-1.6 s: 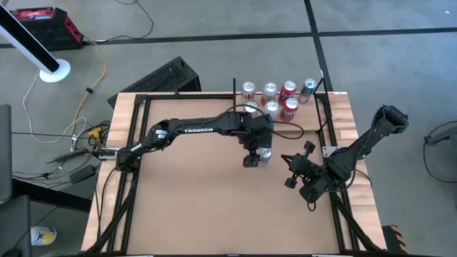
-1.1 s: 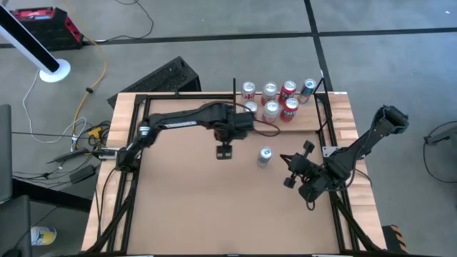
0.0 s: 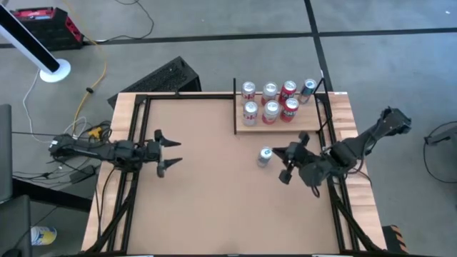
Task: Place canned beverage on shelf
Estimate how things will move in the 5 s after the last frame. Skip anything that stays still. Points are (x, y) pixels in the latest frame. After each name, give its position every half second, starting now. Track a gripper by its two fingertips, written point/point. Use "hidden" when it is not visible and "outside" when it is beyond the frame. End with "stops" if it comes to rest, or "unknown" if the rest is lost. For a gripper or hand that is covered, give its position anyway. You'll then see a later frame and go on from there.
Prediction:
slim blue and silver can: (264, 157) (264, 157) (264, 157) (264, 157) (264, 158) (265, 159) (264, 159) (266, 159) (267, 158) (269, 157) (290, 142)
robot's right gripper: (273, 149)/(274, 147) (267, 152)/(270, 144) (264, 158)/(269, 141) (266, 158)/(270, 143) (264, 158)/(267, 143) (266, 157)/(269, 142) (264, 162)/(267, 147) (264, 162)/(268, 147) (265, 162)/(267, 148) (265, 160)/(268, 149) (290, 145)/(294, 133)

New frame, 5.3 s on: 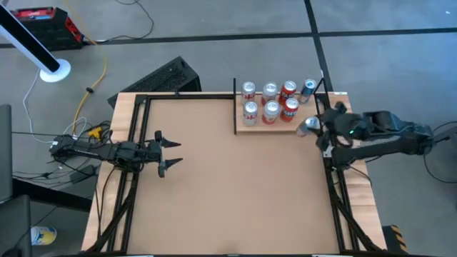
slim blue and silver can: (308, 127) (309, 122) (309, 120) (310, 117) (310, 115) (309, 115) (309, 115) (309, 114) (308, 115) (308, 116) hidden
robot's right gripper: (307, 129)/(313, 118) (308, 122)/(315, 113) (307, 116)/(314, 108) (308, 113)/(315, 105) (308, 113)/(315, 104) (307, 113)/(316, 103) (300, 119)/(306, 110) (306, 126)/(309, 123) (305, 124)/(305, 124) (309, 123)/(309, 123) (310, 122)/(310, 122)

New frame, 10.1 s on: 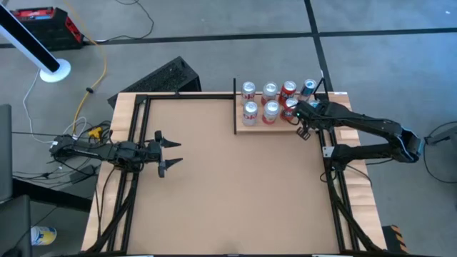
robot's right gripper: (312, 119)/(312, 119) (310, 119)/(311, 119) (312, 117)/(313, 117) (308, 116)/(308, 116) (306, 120)/(306, 120) (283, 142)/(283, 142) (275, 169)/(275, 168) (275, 163)/(274, 162) (278, 160)/(278, 160) (281, 158)/(281, 157) (281, 158)/(281, 157)

